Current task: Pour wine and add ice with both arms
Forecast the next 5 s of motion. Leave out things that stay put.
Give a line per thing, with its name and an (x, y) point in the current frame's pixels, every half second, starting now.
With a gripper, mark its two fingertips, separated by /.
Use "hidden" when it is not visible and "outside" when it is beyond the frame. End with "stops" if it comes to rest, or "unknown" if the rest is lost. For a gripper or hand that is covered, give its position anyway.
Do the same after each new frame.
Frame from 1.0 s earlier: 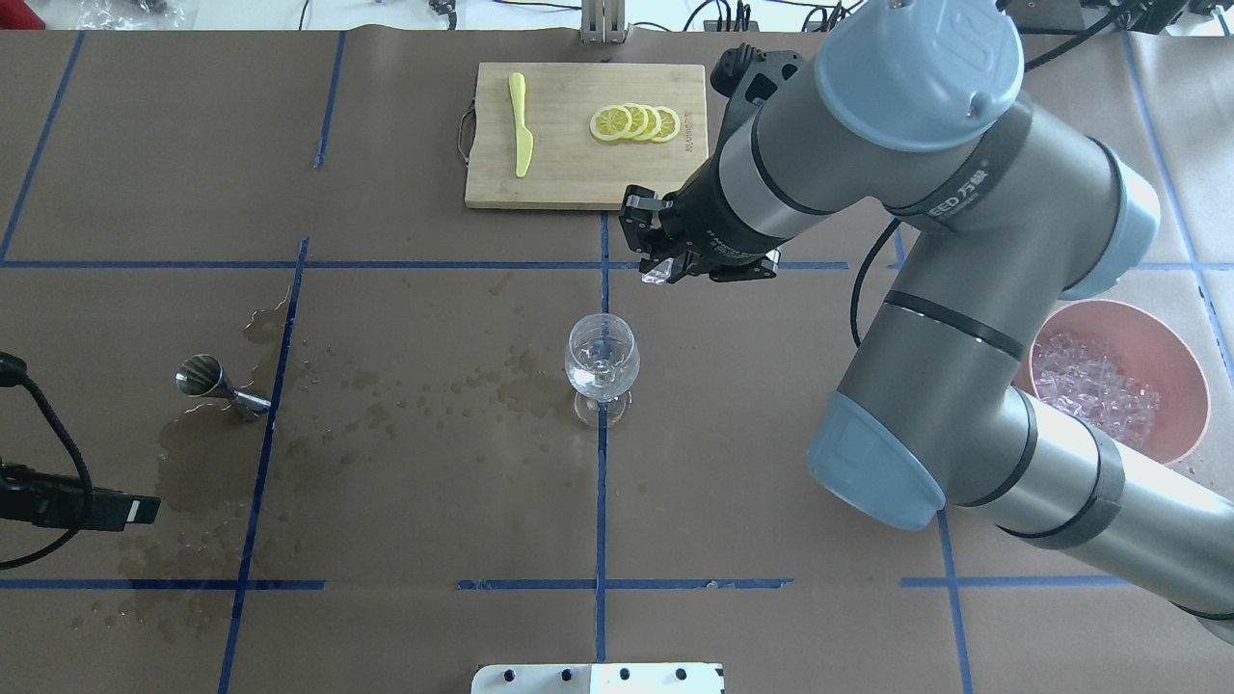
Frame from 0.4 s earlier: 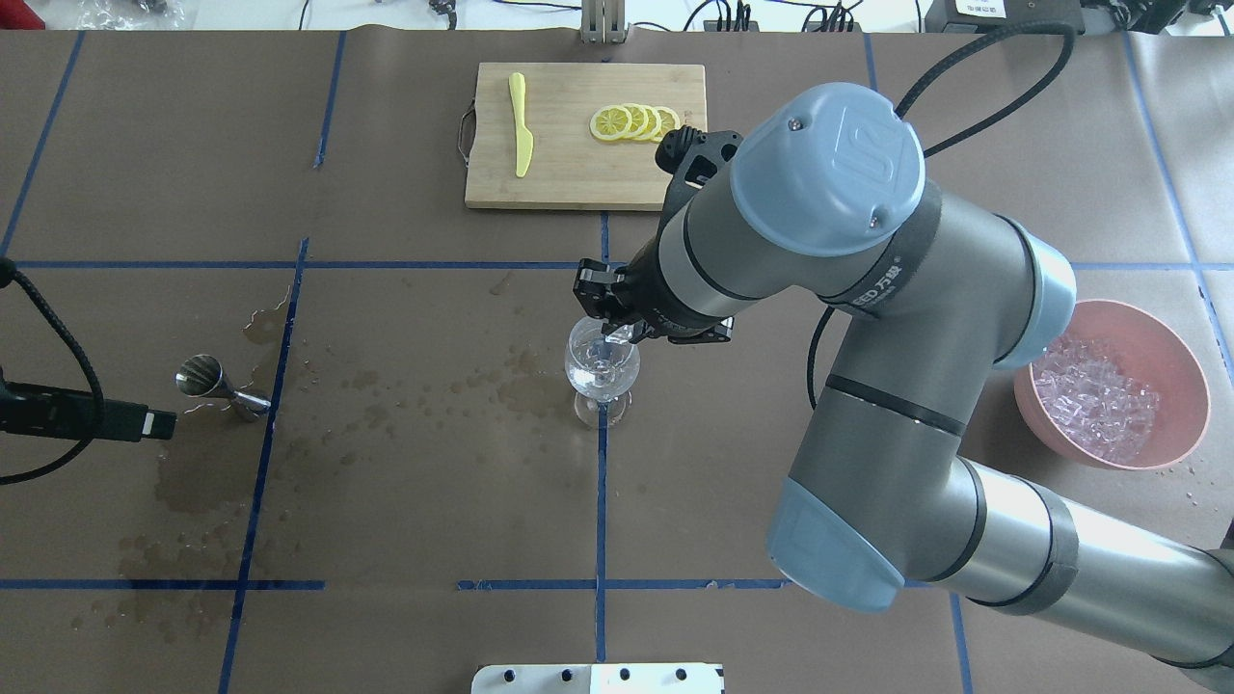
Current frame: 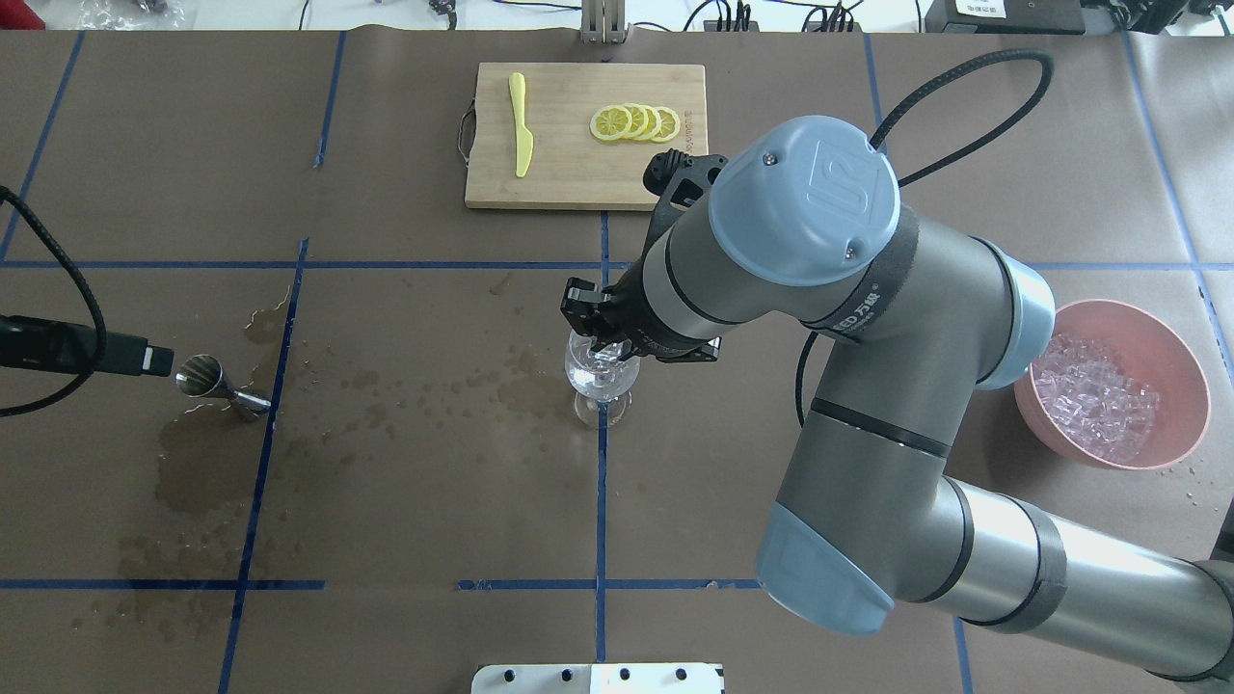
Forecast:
robot's left gripper: (83, 353)/(167, 364) (28, 256)/(125, 272) outside/(40, 210) outside outside outside outside outside outside outside outside
robot's right gripper: (598, 340)/(620, 347) (571, 323)/(637, 346) (590, 271)/(677, 305) (734, 181)/(820, 205) (937, 137)/(1026, 134) (1094, 145)/(1180, 128) outside outside outside outside outside

